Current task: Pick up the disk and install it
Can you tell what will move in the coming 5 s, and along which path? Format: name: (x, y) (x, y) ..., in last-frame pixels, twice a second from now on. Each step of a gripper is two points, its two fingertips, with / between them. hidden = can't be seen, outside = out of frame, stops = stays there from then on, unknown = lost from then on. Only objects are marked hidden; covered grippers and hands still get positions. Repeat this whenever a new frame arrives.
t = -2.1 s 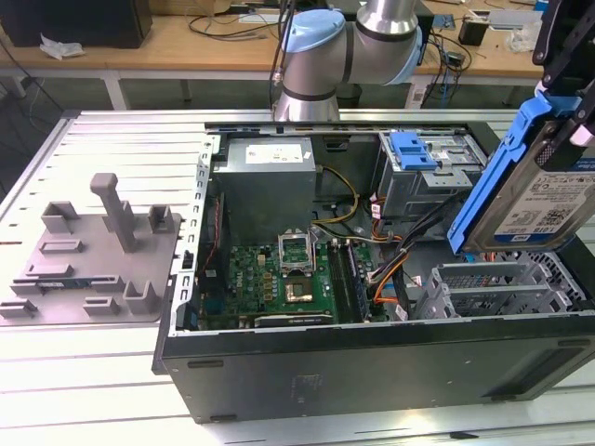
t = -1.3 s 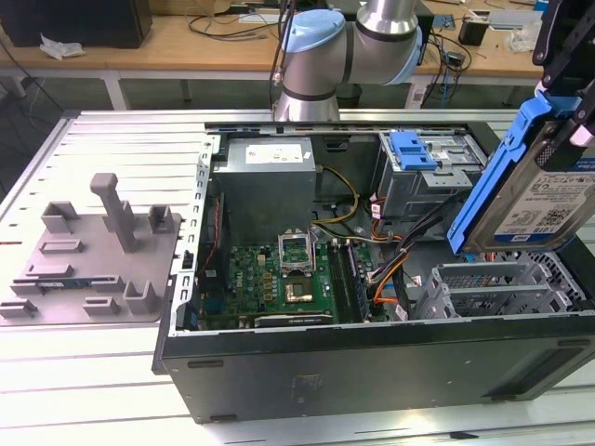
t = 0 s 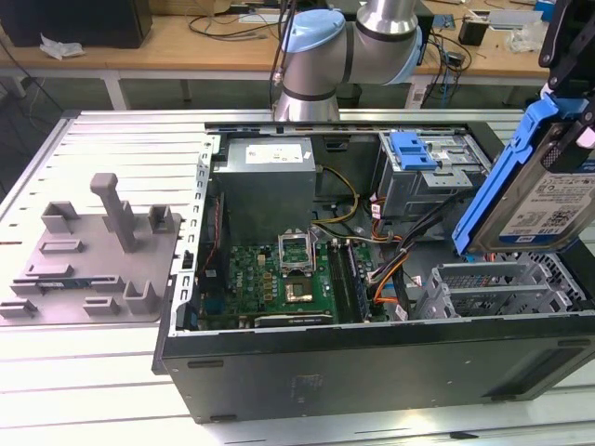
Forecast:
hard disk in blue caddy: (553, 181) (552, 184) (551, 186) (551, 187) (551, 189) (551, 191) (549, 193) (548, 195) (547, 198) (546, 200) (545, 203)
gripper: (533, 142)/(551, 166) (532, 144)/(550, 168) (530, 147)/(548, 171) (530, 149)/(548, 173) (530, 151)/(548, 175) (529, 153)/(547, 177) (528, 155)/(545, 179) (527, 157)/(544, 182) (526, 160)/(543, 184) (525, 162)/(542, 186) (523, 165)/(539, 189)

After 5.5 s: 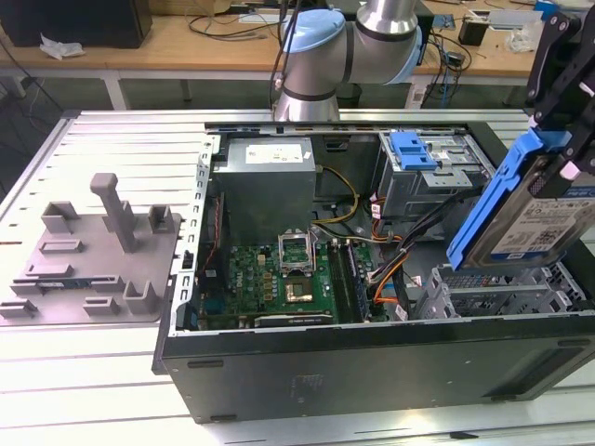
hard disk in blue caddy: (544, 205) (542, 208) (540, 212) (537, 216) (536, 220) (535, 223) (534, 225) (532, 227) (531, 230) (529, 233) (526, 236)
gripper: (521, 168)/(537, 193) (519, 171)/(536, 196) (518, 174)/(534, 198) (517, 176)/(532, 201) (514, 184)/(529, 209) (513, 186)/(528, 211) (512, 189)/(527, 213) (511, 191)/(525, 215) (509, 194)/(524, 218) (508, 196)/(522, 220) (506, 199)/(520, 223)

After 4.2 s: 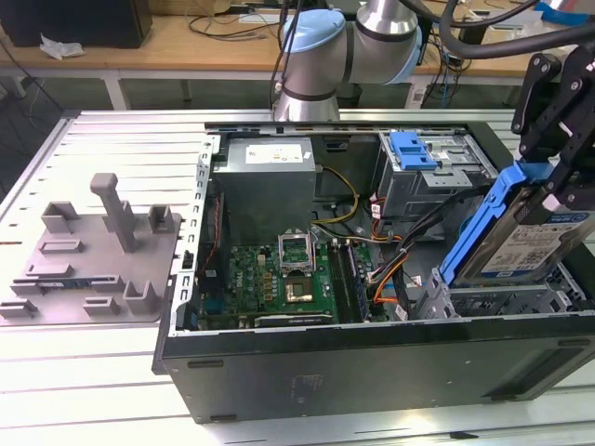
hard disk in blue caddy: (530, 230) (528, 234) (525, 238) (523, 241) (521, 245) (519, 247) (517, 250) (512, 256) (503, 267) (485, 290) (474, 305)
gripper: (508, 195)/(523, 219) (507, 197)/(521, 221) (505, 201)/(519, 225) (503, 204)/(516, 229) (499, 210)/(513, 234) (497, 213)/(510, 237) (495, 217)/(508, 241) (493, 220)/(506, 243) (491, 220)/(505, 247) (489, 213)/(510, 254) (488, 213)/(510, 254)

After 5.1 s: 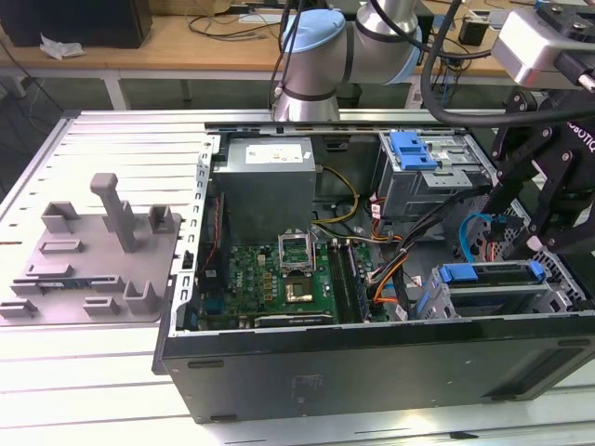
gripper: (488, 213)/(510, 254) (488, 213)/(510, 254) (488, 213)/(510, 254) (488, 215)/(510, 254) (482, 208)/(506, 243) (476, 197)/(499, 228) (472, 191)/(495, 218) (465, 178)/(488, 202) (465, 172)/(488, 193) (467, 171)/(491, 190) (465, 162)/(488, 179)

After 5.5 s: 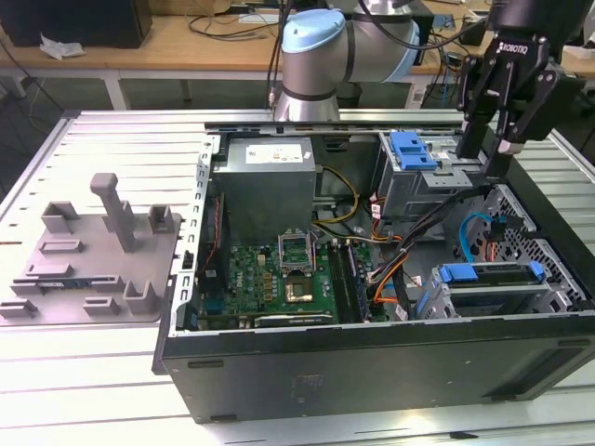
gripper: (464, 159)/(488, 175) (475, 161)/(499, 177) (470, 162)/(490, 178) (475, 161)/(492, 177) (483, 161)/(500, 176) (492, 163)/(509, 178) (502, 166)/(521, 180) (509, 171)/(528, 186) (509, 177)/(528, 192) (514, 184)/(534, 198) (518, 190)/(540, 202)

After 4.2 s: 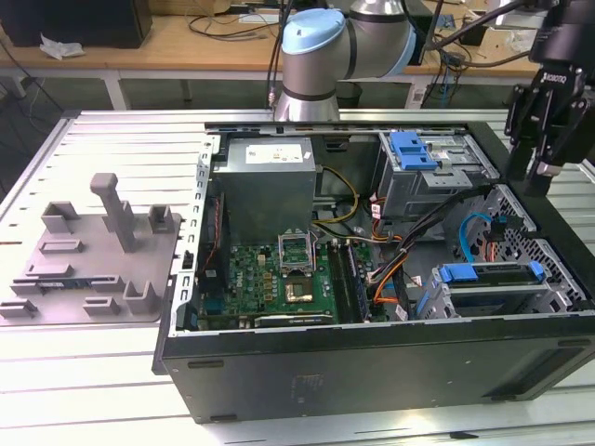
gripper: (510, 180)/(528, 195) (518, 187)/(538, 200) (516, 193)/(537, 205) (510, 195)/(529, 208) (511, 197)/(530, 208) (509, 203)/(527, 215) (507, 211)/(519, 219) (506, 213)/(518, 222) (504, 215)/(515, 224) (503, 218)/(508, 222) (503, 220)/(506, 222)

